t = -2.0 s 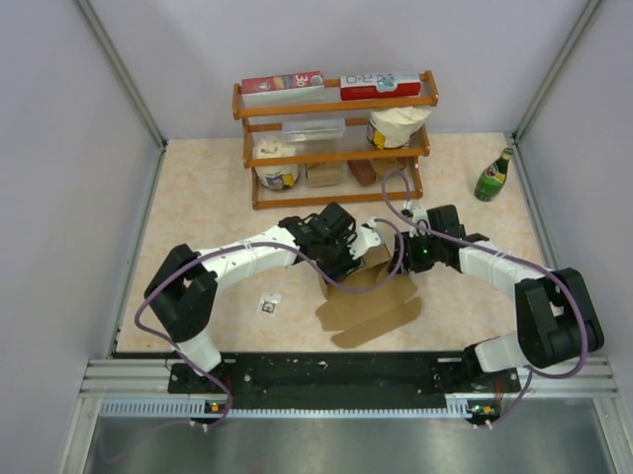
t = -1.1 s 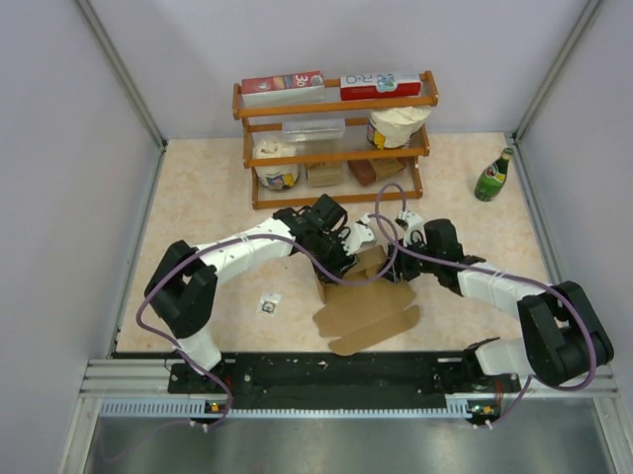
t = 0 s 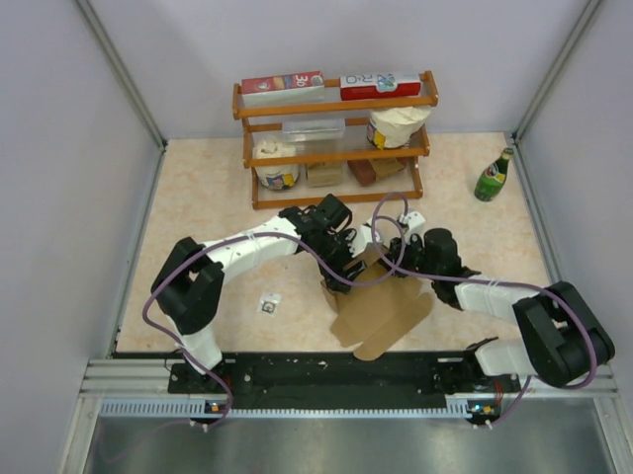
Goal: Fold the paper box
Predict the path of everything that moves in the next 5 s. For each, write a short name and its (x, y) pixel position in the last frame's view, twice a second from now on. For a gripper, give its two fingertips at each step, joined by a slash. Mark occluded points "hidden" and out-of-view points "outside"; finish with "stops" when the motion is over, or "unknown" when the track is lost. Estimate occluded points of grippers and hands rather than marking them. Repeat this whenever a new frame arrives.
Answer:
robot's left gripper: (342, 273)/(348, 293) (345, 275)/(353, 300) (345, 274)/(354, 300) (343, 270)/(354, 295) (345, 270)/(355, 295) (347, 263)/(357, 288) (334, 258)/(343, 271) (324, 254)/(324, 254) (323, 255)/(323, 255) (324, 255)/(324, 255) (317, 250)/(317, 250)
robot's right gripper: (378, 258)/(382, 256) (377, 257)/(379, 256) (374, 255)/(380, 252) (374, 264)/(387, 257) (383, 269)/(398, 264) (384, 264)/(397, 259) (367, 260)/(367, 260) (347, 283)/(347, 283) (345, 293)/(345, 293) (350, 297)/(350, 297) (338, 279)/(338, 279)

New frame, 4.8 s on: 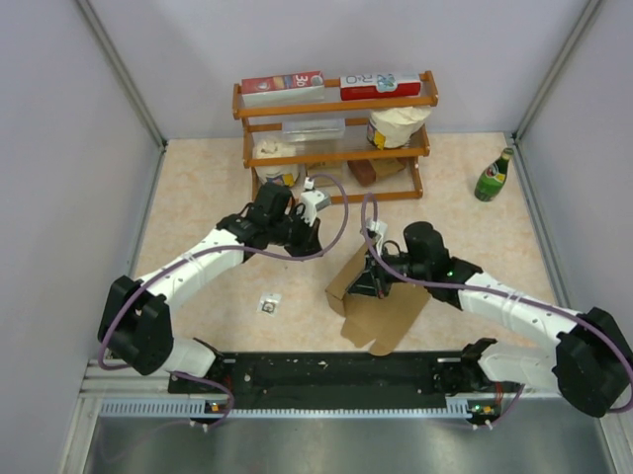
robot's left gripper: (322, 253)/(322, 253) (313, 251)/(313, 251) (313, 253)/(313, 253) (310, 251)/(313, 253) (299, 240)/(308, 243) (278, 229)/(306, 235) (278, 229)/(306, 234) (282, 230)/(310, 235) (284, 231)/(311, 236) stops
robot's right gripper: (346, 290)/(346, 290) (337, 280)/(337, 280) (346, 287)/(346, 287) (346, 275)/(349, 272) (404, 234)/(424, 244) (425, 249)/(452, 268) (427, 275)/(451, 297) (417, 296)/(433, 313) (409, 293)/(420, 306) (410, 298)/(415, 303) (413, 303)/(413, 303)

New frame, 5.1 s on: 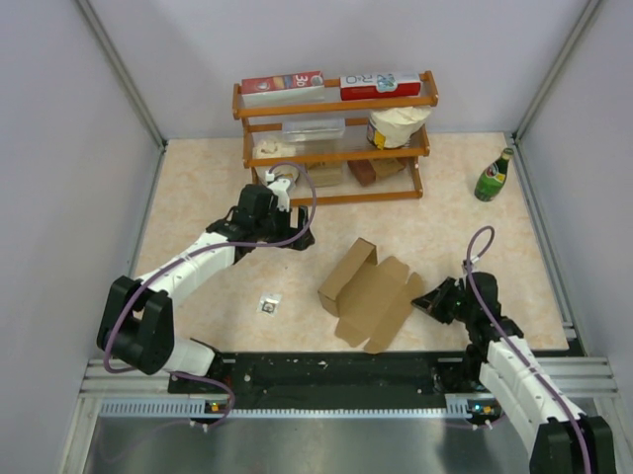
brown cardboard box: (368, 292) (372, 274) (373, 272) (376, 280) (377, 286) (377, 286) (377, 286) (377, 286) (377, 286) (377, 286) (375, 291)
small clear plastic packet: (269, 304) (269, 304) (269, 304) (269, 304) (269, 304) (269, 304) (269, 304) (272, 306) (290, 284) (342, 294) (369, 328)
robot's left gripper: (286, 235)/(313, 240) (284, 234)/(311, 240) (280, 241)/(305, 246) (264, 256)/(291, 255) (255, 297)/(288, 293) (254, 302)/(283, 299) (259, 305)/(281, 303) (269, 304)/(279, 304) (281, 280)/(288, 280) (342, 281)/(350, 283) (334, 264)/(357, 270)
robot's right gripper: (413, 302)/(413, 302) (418, 252)/(418, 252) (414, 241)/(414, 241) (398, 241)/(398, 241) stops

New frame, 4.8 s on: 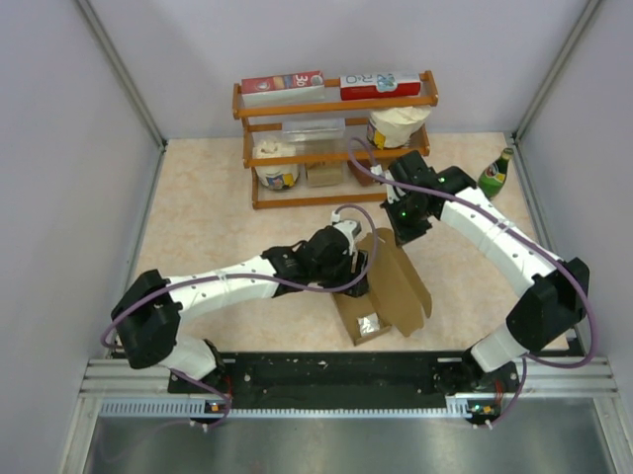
brown cardboard box: (377, 286) (371, 301) (369, 292) (369, 289) (369, 290) (369, 291) stops
small clear plastic packet: (368, 324) (370, 336) (374, 321) (376, 316) (377, 316) (377, 316) (378, 318) (382, 319) stops
robot's left gripper: (346, 283)/(368, 289) (289, 230)/(311, 235) (311, 247)/(326, 264) (322, 243)/(333, 263) (329, 243)/(336, 260) (333, 243)/(339, 257) (338, 251)/(340, 256) (340, 257)/(340, 257) stops
robot's right gripper: (398, 244)/(398, 244) (377, 252)/(377, 252) (365, 240)/(365, 240) (358, 247)/(358, 247) (359, 247)/(359, 247) (358, 249)/(358, 249) (359, 249)/(359, 249) (362, 246)/(362, 246) (377, 233)/(392, 222) (376, 256)/(389, 243) (374, 257)/(382, 248)

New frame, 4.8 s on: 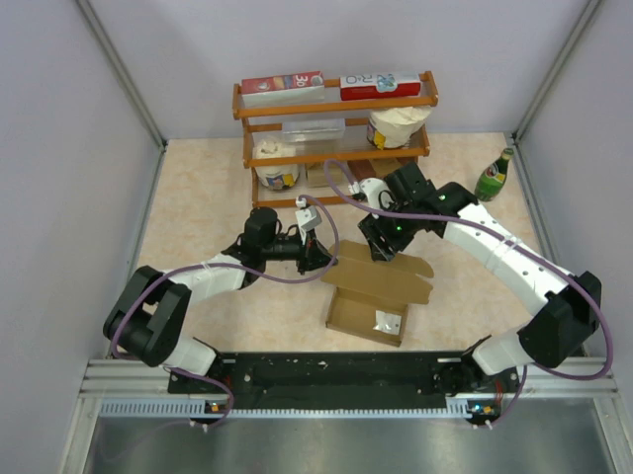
brown cardboard box: (374, 293) (371, 294) (369, 294) (368, 294) (368, 294) (360, 282) (354, 274) (352, 273) (350, 272) (346, 270) (345, 267)
small clear plastic packet: (387, 322) (380, 325) (376, 327) (375, 327) (375, 327) (370, 313) (366, 304) (365, 302) (364, 301) (360, 297) (363, 291)
robot's left gripper: (337, 261)/(337, 261) (336, 259)/(337, 260) (336, 258)/(338, 263) (338, 259)/(340, 264) (338, 262)/(338, 262) (331, 252)/(331, 252) (318, 249)/(318, 249) (315, 249)/(315, 249) stops
robot's right gripper: (373, 258)/(385, 245) (375, 255)/(375, 255) (375, 255)/(375, 255) (374, 256)/(374, 256) (374, 256)/(374, 256) (379, 251)/(392, 239) (394, 262)/(416, 252) (391, 265)/(406, 259) (390, 263)/(402, 258) (392, 262)/(395, 261) (385, 258)/(388, 257)

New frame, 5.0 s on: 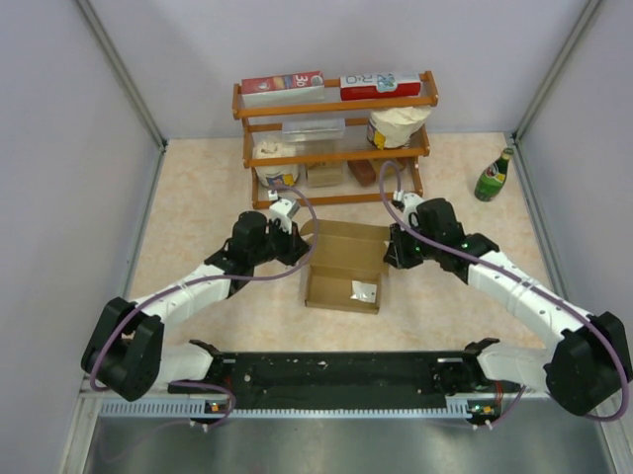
brown cardboard box: (345, 267) (344, 264) (341, 257) (345, 258) (348, 263) (351, 272) (354, 281) (354, 291) (353, 299) (354, 308) (354, 317)
small clear plastic packet: (363, 291) (363, 288) (361, 282) (364, 280) (367, 282) hidden hidden (373, 303) (372, 305) (371, 313) (372, 320)
robot's left gripper: (311, 247)/(311, 247) (310, 246)/(310, 246) (307, 240)/(307, 240) (312, 239)/(312, 239) (313, 246)/(315, 246) (316, 261)/(319, 262) (318, 269)/(318, 269) (318, 276)/(318, 276) (315, 280)/(315, 280) (316, 288)/(316, 288) (315, 293)/(319, 293)
robot's right gripper: (385, 258)/(388, 257) (387, 257)/(388, 256) (380, 249)/(380, 249) (381, 242)/(381, 242) (381, 252)/(381, 252) (384, 264)/(384, 264) (385, 273)/(387, 273) (380, 280)/(392, 277) (388, 285)/(402, 279) (367, 263)/(384, 256) (358, 284)/(373, 279)

